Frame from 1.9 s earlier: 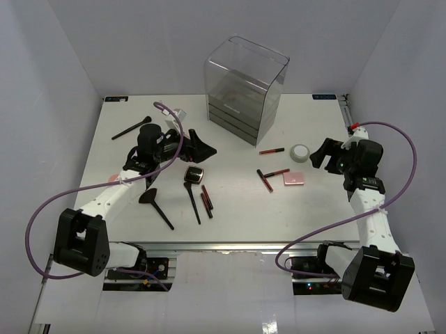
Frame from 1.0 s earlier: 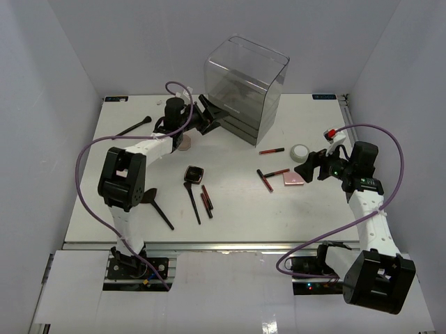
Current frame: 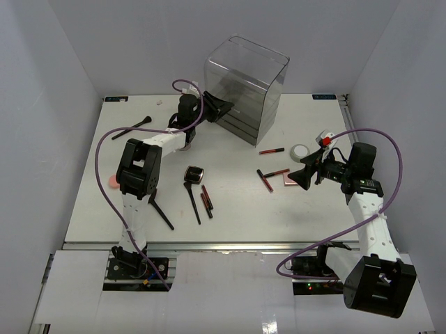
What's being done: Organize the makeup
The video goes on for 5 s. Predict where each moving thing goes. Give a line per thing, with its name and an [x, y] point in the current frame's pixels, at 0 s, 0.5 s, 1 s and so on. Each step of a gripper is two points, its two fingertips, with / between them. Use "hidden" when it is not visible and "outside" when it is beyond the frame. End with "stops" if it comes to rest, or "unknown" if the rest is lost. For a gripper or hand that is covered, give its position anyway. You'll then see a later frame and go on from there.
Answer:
robot's left gripper: [230, 108]/[233, 104] [231, 107]/[232, 106] [224, 110]/[224, 109] [219, 104]/[219, 103] [218, 101]/[218, 100] [218, 101]/[218, 100] [209, 109]/[213, 99] [182, 148]/[195, 141] [183, 170]/[203, 168] [182, 166]/[203, 167] [186, 171]/[204, 172]
robot's right gripper: [288, 174]/[300, 160] [287, 174]/[299, 160] [285, 175]/[296, 161] [262, 143]/[273, 134] [244, 118]/[254, 116] [244, 108]/[246, 108] [245, 107]/[245, 107] [248, 104]/[248, 104] stops

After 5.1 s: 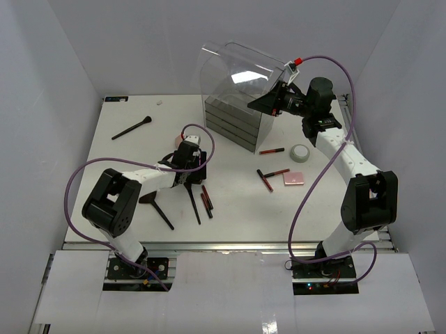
black square compact: [195, 175] [199, 170] [220, 145] [231, 123] [233, 110] [239, 108] [247, 113] [251, 117] stops
robot's left gripper: [187, 171]/[204, 172] [192, 168]/[208, 167] [213, 144]/[226, 139] [225, 124]/[233, 117] [232, 103]/[238, 97] [233, 98]/[240, 91] [232, 96]/[241, 89] [225, 114]/[235, 108] [205, 141]/[221, 136] [177, 150]/[196, 147] [173, 143]/[192, 141]

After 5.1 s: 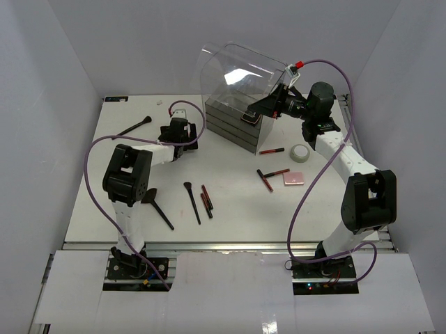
round pink powder jar: hidden hidden [190, 143] [208, 135] [221, 117] [226, 110] [231, 102] [235, 100] [237, 106] [238, 109] [238, 110]
robot's left gripper: [172, 143]/[192, 142] [177, 138]/[193, 138] [179, 148]/[195, 144] [208, 136]/[215, 129] [224, 112]/[228, 108] [225, 105]/[233, 103] [231, 99]/[242, 99] [232, 96]/[246, 95] [230, 98]/[247, 97] [224, 116]/[239, 113] [215, 115]/[224, 114]

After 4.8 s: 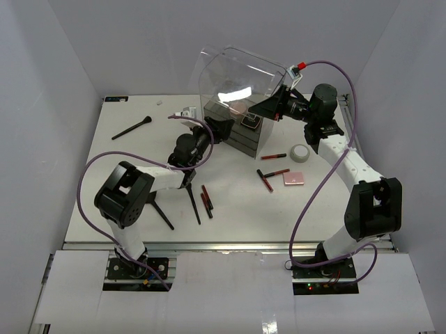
clear curved organizer lid: [235, 81] [235, 81] [235, 80] [235, 77] [235, 75] [235, 74] [235, 74] [235, 73] [235, 70] [236, 67] [236, 64]
round white cream jar: [300, 153] [300, 153] [300, 153] [300, 153] [300, 153] [300, 153] [299, 153] [298, 153] [299, 149] [275, 151] hidden
red lip gloss with black cap: [274, 157] [274, 160] [276, 164] [276, 167] [277, 168] [277, 168] [277, 168] [277, 168] [277, 168] [277, 168] hidden
robot's left gripper: [221, 121]/[233, 119] [213, 107]/[221, 107] [216, 103]/[224, 104] [211, 96]/[220, 96] [210, 95]/[219, 95] [210, 96]/[219, 96] [211, 95]/[219, 95] [211, 93]/[219, 93] [211, 90]/[219, 90] [211, 85]/[219, 84] [211, 82]/[220, 81]
robot's right gripper: [248, 109]/[248, 109] [249, 110]/[249, 110] [249, 112]/[251, 111] [266, 130]/[271, 123] [287, 149]/[303, 141] [295, 156]/[314, 155] [290, 151]/[309, 151] [290, 155]/[308, 155] [291, 153]/[308, 150] [271, 167]/[278, 147] [240, 170]/[240, 149]

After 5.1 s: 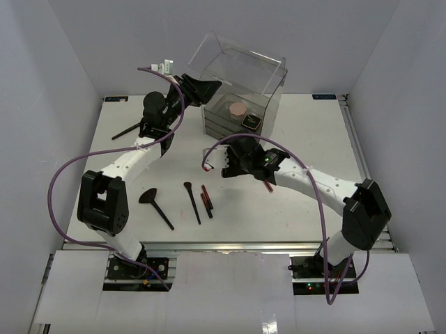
robot's right gripper: [239, 161]/[238, 141] [236, 130]/[236, 111] [247, 113]/[247, 95] [248, 115]/[248, 94] [237, 140]/[234, 116] [259, 186]/[255, 161] [292, 189]/[296, 169] [296, 189]/[297, 171] [295, 190]/[295, 173] stops

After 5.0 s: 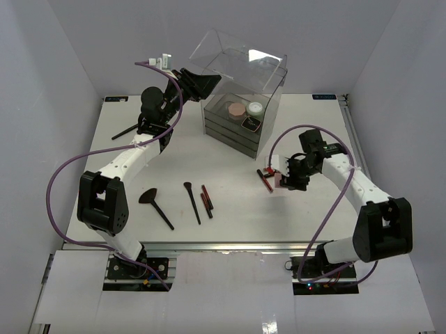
clear curved organizer lid: [238, 61] [238, 61] [237, 62] [237, 62] [236, 64] [235, 70] [238, 87] [238, 91] stops
smoky transparent organizer drawer: [236, 131] [236, 131] [236, 131] [236, 131] [236, 131] [236, 131] [236, 131] [236, 131] [236, 131] [236, 131] [229, 141]
pink rectangular palette: [284, 180] hidden hidden hidden hidden [236, 120] stops
robot's left gripper: [210, 75]/[219, 75] [211, 76]/[219, 76] [211, 77]/[219, 77] [211, 78]/[219, 77] [211, 78]/[220, 78] [209, 85]/[218, 84] [200, 131]/[210, 127] [214, 144]/[220, 139] [221, 131]/[224, 127] [224, 128]/[225, 127] [214, 146]/[215, 145]
robot's right gripper: [288, 189]/[287, 176] [236, 160]/[236, 146] [239, 129]/[241, 116] [248, 116]/[250, 104] [245, 126]/[248, 105] [244, 187]/[237, 162] [263, 191]/[264, 164] [272, 171]/[278, 155] [273, 174]/[278, 158] stops

